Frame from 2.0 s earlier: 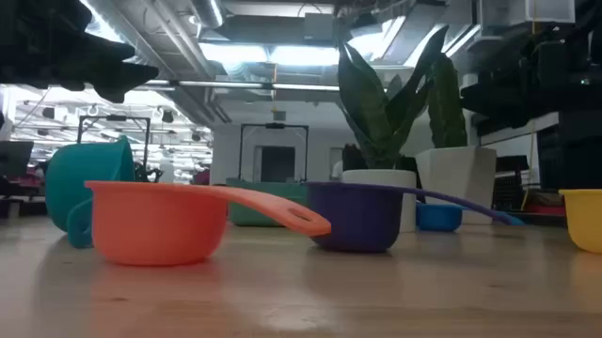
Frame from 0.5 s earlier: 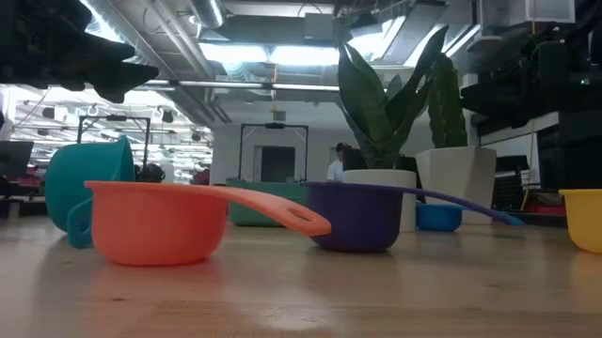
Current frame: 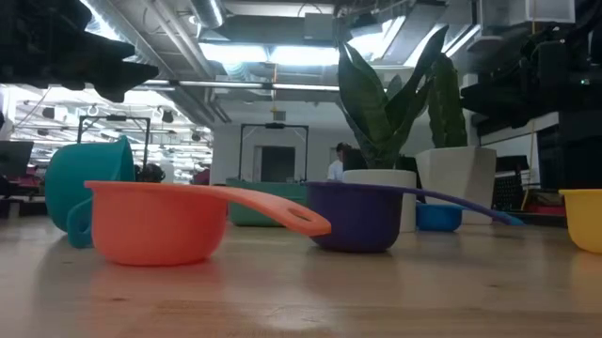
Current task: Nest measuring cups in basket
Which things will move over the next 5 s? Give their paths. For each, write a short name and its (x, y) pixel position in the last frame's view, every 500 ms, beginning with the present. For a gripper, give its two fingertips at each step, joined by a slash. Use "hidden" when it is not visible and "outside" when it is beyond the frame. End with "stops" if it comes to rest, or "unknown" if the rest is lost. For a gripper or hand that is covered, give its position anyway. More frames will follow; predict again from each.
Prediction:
teal measuring cup: (90, 191) (90, 191) (90, 191) (90, 191) (90, 191) (90, 191) (90, 191) (90, 191) (93, 192) (103, 192) (107, 192)
robot's left gripper: (157, 69)/(134, 51) (157, 70)/(134, 51) (155, 30)/(132, 3) (157, 15)/outside (192, 14)/outside outside outside/(93, 17) (48, 191)/(128, 146) (79, 214)/(149, 172) (81, 226)/(144, 196) (86, 225)/(124, 209)

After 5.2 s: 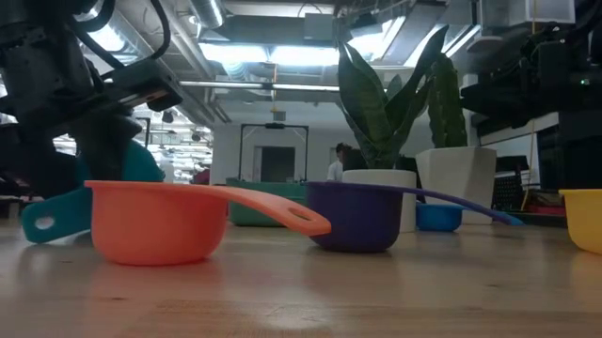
teal measuring cup: (107, 192) (105, 188) (120, 143) (122, 151) (124, 160) (126, 169) (145, 171) (151, 191) (157, 194) (164, 199) (166, 202)
robot's left gripper: (88, 225)/(115, 214) (106, 215)/(108, 214) (120, 147)/(121, 147) (108, 119)/(108, 118) (125, 127)/(126, 127) (125, 142)/(126, 141) (148, 130)/(148, 129) (142, 162)/(143, 161) (140, 170)/(147, 156) (138, 186)/(153, 156) (137, 193)/(154, 164)

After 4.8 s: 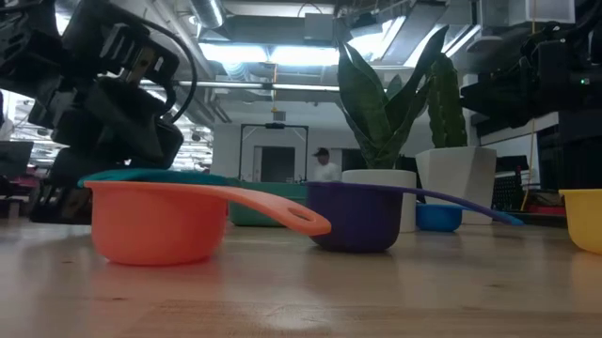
teal measuring cup: (167, 202) (165, 203) (159, 204) (155, 197) (152, 202) stops
robot's left gripper: (139, 191)/(154, 161) (137, 192)/(156, 164) (127, 200)/(150, 174) (124, 181)/(146, 154) (118, 191)/(141, 162) (113, 199)/(147, 157) (85, 197)/(124, 153) (29, 195)/(78, 146) outside outside outside
robot's right gripper: (459, 106)/(456, 115) (459, 106)/(456, 115) (459, 106)/(456, 115) (459, 106)/(456, 114) (459, 106)/(456, 115) (459, 106)/(456, 114) (459, 106)/(456, 114) (459, 105)/(456, 115) (459, 106)/(456, 115) (459, 96)/(456, 117) outside/(481, 31)

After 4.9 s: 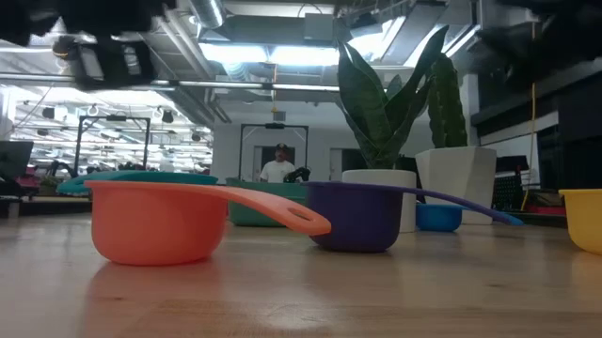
yellow measuring cup: (593, 220) (593, 220) (593, 220) (593, 220) (593, 220) (593, 220) (593, 220) (594, 219) (599, 209) (586, 155) (527, 48)
robot's left gripper: outside (278, 54)/(276, 20) (282, 61)/(282, 29) stops
robot's right gripper: (493, 12)/(475, 43) outside outside/(533, 13) outside outside outside outside outside outside outside (529, 75)/(529, 76)

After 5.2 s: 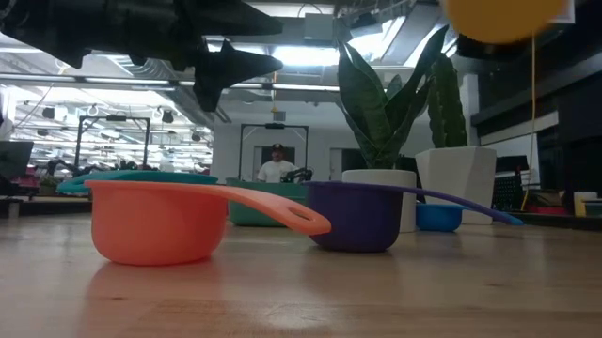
yellow measuring cup: (503, 6) (378, 8) (339, 11) (339, 11) (336, 10) (337, 4) (343, 8) (334, 33) (313, 45) (305, 42) (302, 44)
robot's left gripper: (281, 63)/(281, 31) (281, 63)/(283, 30) (288, 18)/outside outside outside outside outside (290, 15)/outside (291, 19)/outside (275, 43)/outside (278, 30)/outside
robot's right gripper: (482, 52)/(481, 54) (369, 53)/(369, 53) (345, 51)/(345, 52) (344, 50)/(344, 51) (341, 46)/(341, 47) (341, 38)/(341, 39) (347, 49)/(347, 50) (344, 87)/(344, 87) (324, 95)/(325, 96) (317, 89)/(318, 90) (317, 89)/(317, 90)

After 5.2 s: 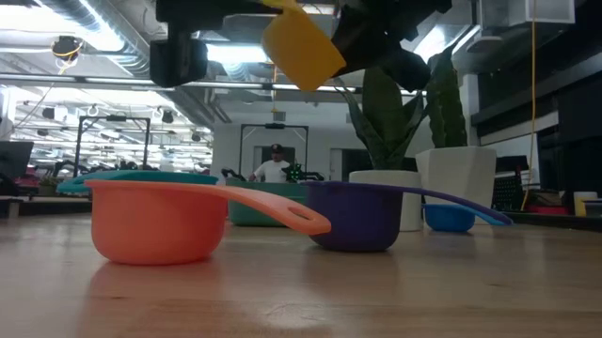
yellow measuring cup: (301, 44) (300, 45) (307, 43) (319, 40) (318, 43) (314, 46) (311, 49) (274, 51) (228, 54) (188, 68) (177, 119)
robot's left gripper: (280, 21)/(283, 7) (280, 14)/(280, 13) (280, 12)/(280, 12) (281, 10)/(281, 10) (279, 13)/(279, 13) (278, 13)/(278, 13) (280, 19)/(280, 19) (277, 32)/(277, 32) outside (102, 40)/(102, 40) (123, 86)/(123, 86)
robot's right gripper: (317, 89)/(317, 90) (314, 85)/(318, 91) (324, 73)/(328, 80) (347, 66)/(350, 73) (347, 66)/(350, 73) (348, 66)/(351, 73) (347, 60)/(350, 68) (367, 72)/(371, 80) (364, 45)/(365, 54) (386, 30)/(385, 40) (393, 26)/(390, 36)

